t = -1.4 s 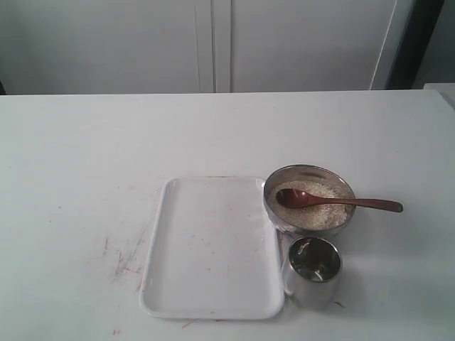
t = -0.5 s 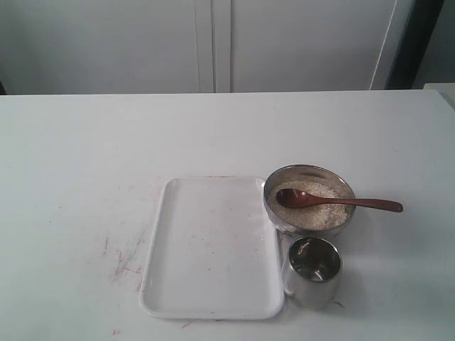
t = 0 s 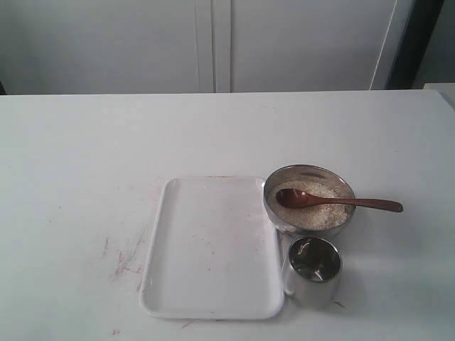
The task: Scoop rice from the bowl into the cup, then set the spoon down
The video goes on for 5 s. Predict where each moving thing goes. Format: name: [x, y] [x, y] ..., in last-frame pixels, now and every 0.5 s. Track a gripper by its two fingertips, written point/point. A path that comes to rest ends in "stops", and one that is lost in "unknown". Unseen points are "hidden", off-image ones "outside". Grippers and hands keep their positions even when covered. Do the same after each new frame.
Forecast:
robot's right gripper: outside outside outside outside [377, 153]/[377, 152] [379, 181]/[379, 178] [381, 211]/[377, 178] [382, 229]/[370, 197] [372, 223]/[365, 193] [377, 215]/[378, 186] [370, 222]/[370, 197]

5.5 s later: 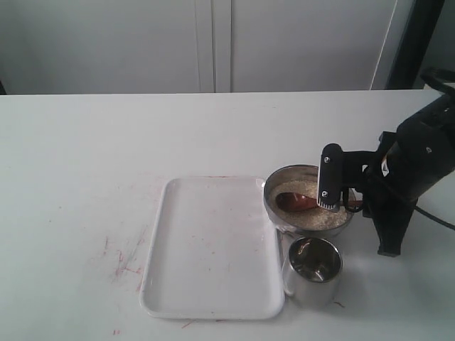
dark brown wooden spoon: [338, 204] [378, 189] [418, 173] [364, 165] hidden hidden hidden [336, 212] [338, 212] [352, 207] [372, 203]
robot's right gripper: [370, 215]/[371, 204] [387, 205]/[389, 193] outside [433, 172]/[439, 157] [394, 162]/[395, 148] [411, 187]/[412, 174] [392, 193]/[393, 180] [387, 206]/[388, 194] [370, 226]/[372, 214] [368, 224]/[372, 212] [385, 212]/[392, 200]

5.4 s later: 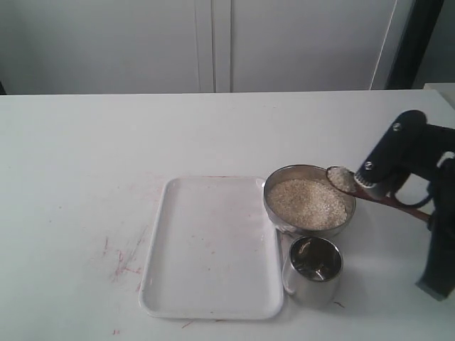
dark brown wooden spoon: [388, 200] [405, 196] [385, 239] [382, 249] [378, 259] [377, 261] [378, 251] [379, 242] [377, 228] [382, 217] [380, 217]
robot's right gripper: [445, 246]/[453, 233] outside [443, 297]/[452, 282] [424, 300]/[431, 283] [439, 294]/[443, 277] [447, 277]/[448, 260] [448, 260]/[447, 243] [452, 232]/[448, 215] [441, 207]/[435, 192] [441, 182]/[432, 168] [435, 179]/[425, 165]

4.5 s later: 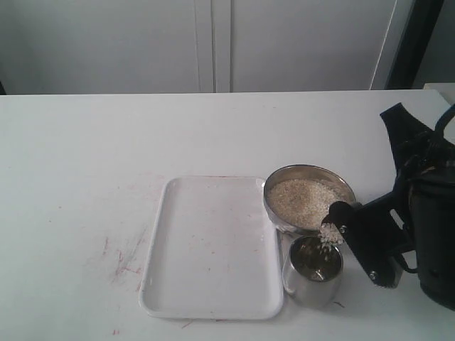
dark brown wooden spoon: [382, 217] [380, 217] [378, 214] [376, 211] [374, 207] [372, 201] [363, 194] [343, 204] [301, 200] [248, 146] [219, 189]
robot's right gripper: [441, 182]/[432, 168] [435, 179]/[425, 165] [434, 167]/[424, 154] [429, 174]/[418, 161] [423, 175]/[412, 162] [421, 168]/[411, 155] [421, 172]/[412, 159] [415, 217]/[419, 201] [349, 255]/[361, 242] [259, 188]/[274, 182] [213, 224]/[226, 221]

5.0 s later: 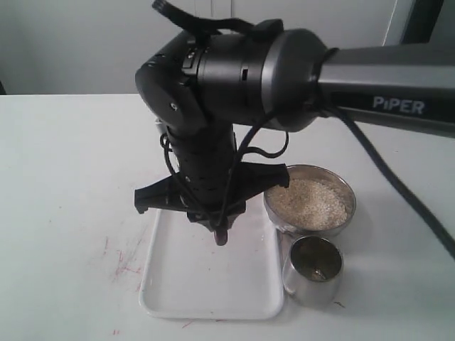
dark brown wooden spoon: [219, 189] [220, 208] [221, 227] [218, 226] [219, 235] [222, 242] stops
robot's right gripper: [213, 224]/[226, 221] [203, 273]/[216, 272] [219, 265]/[231, 265] [214, 265]/[227, 264] [218, 259]/[230, 259] [218, 264]/[234, 262] [229, 202]/[239, 199] [329, 253]/[329, 253] [408, 235]/[408, 235] [407, 176]/[407, 175] outside

